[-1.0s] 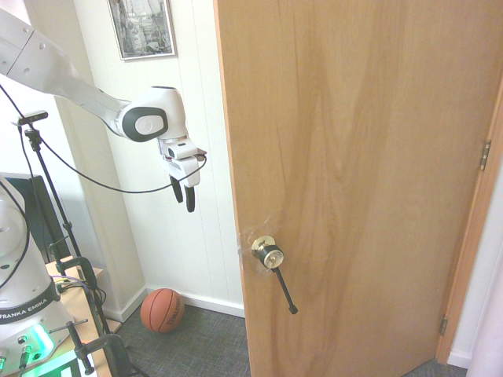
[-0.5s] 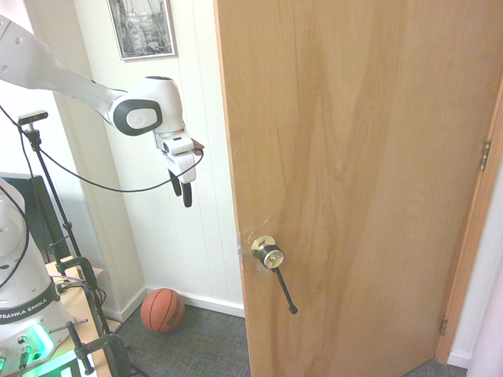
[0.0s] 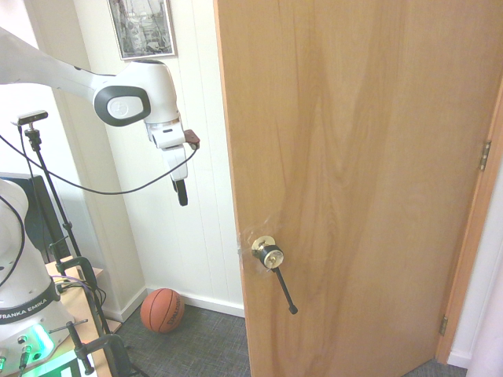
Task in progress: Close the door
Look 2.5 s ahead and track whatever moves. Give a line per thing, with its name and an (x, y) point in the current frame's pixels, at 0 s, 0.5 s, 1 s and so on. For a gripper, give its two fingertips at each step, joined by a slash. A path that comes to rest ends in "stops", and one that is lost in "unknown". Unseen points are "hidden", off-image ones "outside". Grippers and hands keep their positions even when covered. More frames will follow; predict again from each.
gripper: (185, 204)/(180, 191) (188, 214)/(186, 196) (197, 237)/(200, 213) (232, 258)/(240, 228) (297, 239)/(296, 211) (283, 181)/(276, 162)

